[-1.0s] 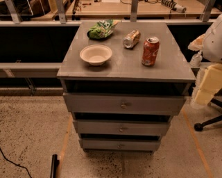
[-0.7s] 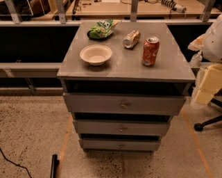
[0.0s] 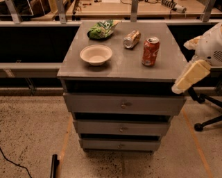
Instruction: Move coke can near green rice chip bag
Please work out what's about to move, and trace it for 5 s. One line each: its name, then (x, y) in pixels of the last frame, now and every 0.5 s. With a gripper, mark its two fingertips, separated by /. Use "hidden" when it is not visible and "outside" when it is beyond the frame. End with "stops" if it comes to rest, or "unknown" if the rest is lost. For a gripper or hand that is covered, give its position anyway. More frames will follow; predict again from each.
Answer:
red coke can: (151, 51) (151, 51) (151, 51) (151, 51) (151, 51) (151, 51) (149, 50) (145, 48) (142, 46) (134, 37) (126, 33)
robot gripper with cream fingers: (175, 90)/(185, 45) (166, 74)/(182, 37) (162, 69)/(181, 36) (159, 70)/(181, 39) (155, 68)/(181, 42) (146, 66)/(171, 43) (141, 62)/(163, 42) (138, 56)/(155, 40) (135, 51)/(148, 39) (126, 42)/(139, 30) (118, 38)/(131, 26)

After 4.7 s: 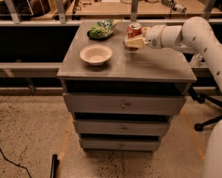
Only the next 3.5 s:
red coke can: (133, 37) (123, 31) (114, 28) (106, 28) (104, 30) (106, 31) stops
robot gripper with cream fingers: (126, 42)/(138, 30) (114, 35)/(127, 24) (106, 32)/(118, 22) (98, 31)/(110, 22) (97, 32)/(108, 23) (98, 33)/(110, 23) (103, 33)/(112, 22) (106, 32)/(112, 22)

